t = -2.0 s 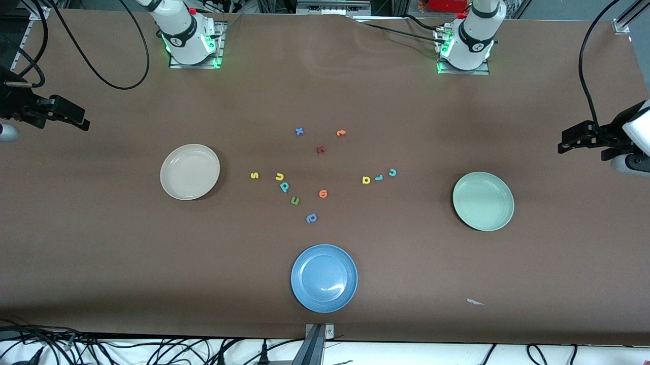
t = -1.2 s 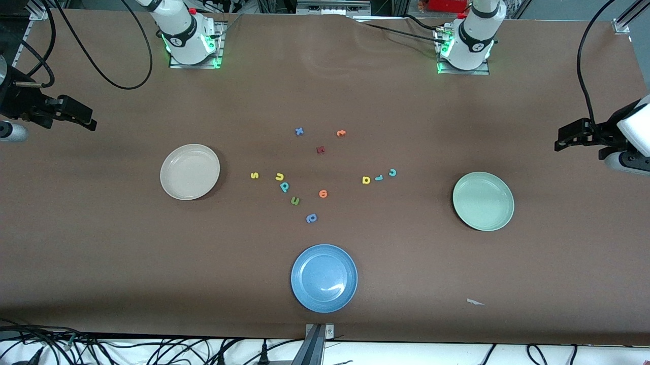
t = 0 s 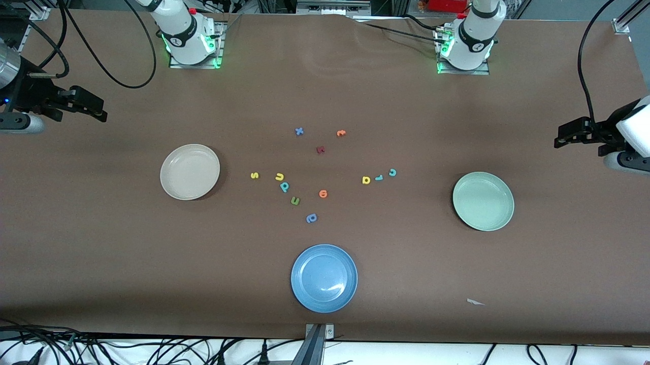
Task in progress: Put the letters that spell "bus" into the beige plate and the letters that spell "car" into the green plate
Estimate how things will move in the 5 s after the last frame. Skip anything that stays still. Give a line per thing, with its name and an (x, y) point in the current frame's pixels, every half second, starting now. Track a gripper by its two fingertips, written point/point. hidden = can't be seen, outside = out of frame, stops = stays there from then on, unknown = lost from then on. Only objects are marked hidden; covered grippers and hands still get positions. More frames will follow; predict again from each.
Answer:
robot's left gripper: (556, 143)/(597, 151) (551, 134)/(591, 142) (557, 134)/(597, 140) (555, 141)/(593, 146) (557, 146)/(595, 151) (559, 149)/(598, 154) (557, 149)/(596, 155) (516, 152)/(551, 155) (457, 160)/(490, 160) (422, 162)/(452, 161) (399, 163)/(425, 161)
robot's right gripper: (63, 118)/(104, 118) (63, 117)/(104, 118) (63, 117)/(104, 118) (63, 117)/(104, 118) (63, 117)/(104, 118) (63, 117)/(104, 118) (63, 117)/(104, 118) (63, 117)/(104, 118) (67, 118)/(107, 119) (115, 143)/(151, 149) (176, 165)/(207, 172)

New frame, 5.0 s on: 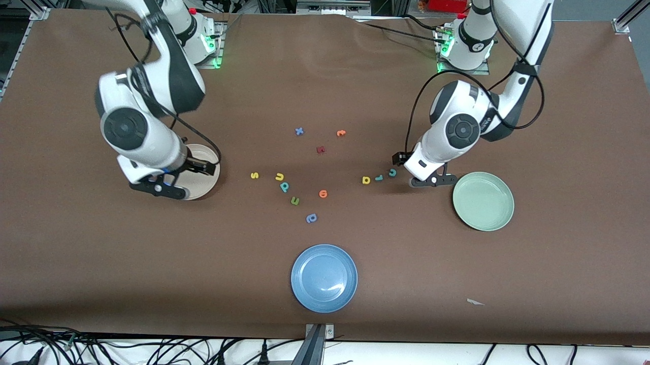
teal letter c: (392, 172) hidden hidden hidden hidden hidden hidden hidden (471, 185) hidden (471, 185)
robot's left gripper: (400, 163)/(426, 161) (386, 172)/(408, 170) (387, 173)/(404, 171) (385, 174)/(400, 172) (388, 175)/(395, 174) (397, 173)/(404, 172) (463, 179)/(471, 178) (479, 189)/(486, 188) (474, 196)/(491, 194) (439, 184)/(468, 179) (389, 181)/(414, 171)
robot's right gripper: (174, 164)/(206, 171) (216, 169)/(239, 183) (233, 172)/(247, 189) (242, 173)/(251, 192) (256, 169)/(262, 187) (255, 169)/(261, 186) (256, 171)/(260, 185) (255, 173)/(259, 184) (254, 177)/(256, 182) (244, 177)/(246, 182) (201, 176)/(204, 181)

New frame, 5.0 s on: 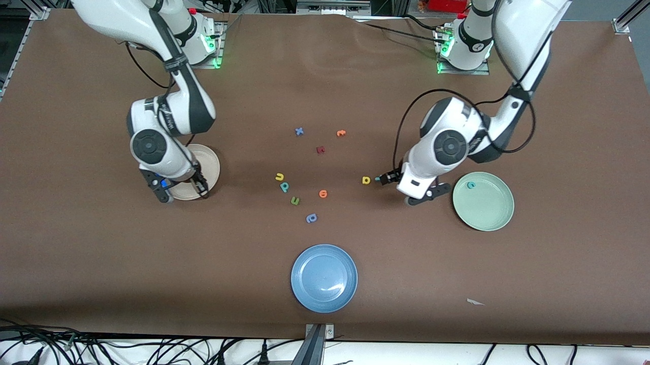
robot's left gripper: (386, 180)/(410, 171) (373, 182)/(392, 173) (374, 182)/(390, 173) (372, 180)/(387, 171) (373, 179)/(386, 172) (375, 178)/(382, 174) (376, 179)/(383, 175) (395, 187)/(402, 183) (461, 193)/(469, 190) (476, 198)/(487, 195) (444, 199)/(470, 189)
robot's right gripper: (197, 176)/(201, 181) (187, 167)/(198, 180) (234, 157)/(255, 173) (255, 161)/(279, 170) (261, 170)/(286, 172) (272, 174)/(283, 173) (273, 178)/(284, 177) (274, 179)/(282, 178) (238, 184)/(247, 183) (178, 179)/(195, 177) (211, 179)/(238, 177)

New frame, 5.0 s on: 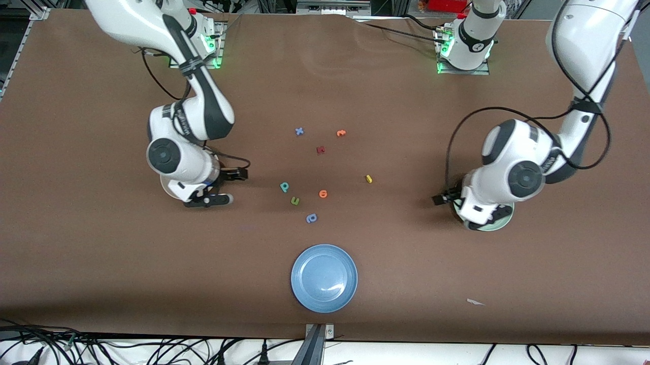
teal letter b: (284, 187) (284, 187) hidden hidden hidden hidden hidden hidden (199, 181) stops
robot's left gripper: (438, 198)/(464, 187) (389, 191)/(409, 173) (366, 191)/(381, 174) (363, 188)/(376, 173) (361, 182)/(369, 173) (362, 181)/(369, 175) (364, 183)/(370, 177) (369, 182)/(371, 180) (420, 184)/(422, 182) (488, 187)/(491, 186) (494, 189)/(498, 187)
robot's right gripper: (215, 180)/(242, 178) (256, 189)/(282, 183) (274, 190)/(288, 186) (277, 190)/(289, 187) (279, 190)/(287, 188) (279, 191)/(286, 188) (245, 190)/(253, 188) (183, 182)/(193, 181) (176, 173)/(204, 169) (156, 179)/(188, 173) (79, 174)/(118, 171)

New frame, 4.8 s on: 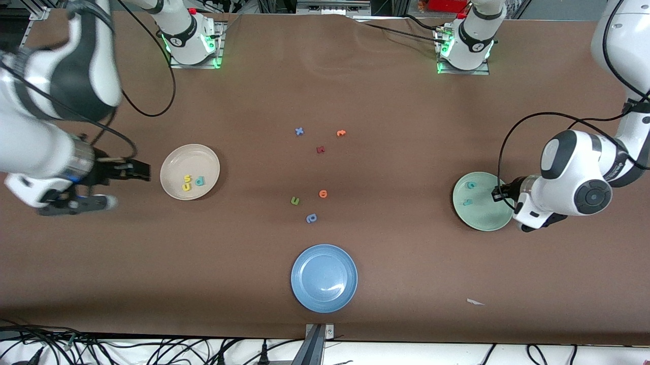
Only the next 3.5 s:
robot's left gripper: (498, 188)/(501, 187) (492, 195)/(508, 189) (500, 208)/(529, 197) (534, 182)/(569, 176) (544, 174)/(580, 169) (544, 174)/(583, 170) (547, 165)/(587, 164) (549, 168)/(590, 167)
robot's right gripper: (109, 181)/(146, 177) (44, 148)/(84, 144) (51, 128)/(92, 125) (54, 126)/(95, 123) (56, 127)/(97, 123) (56, 123)/(96, 120) stops

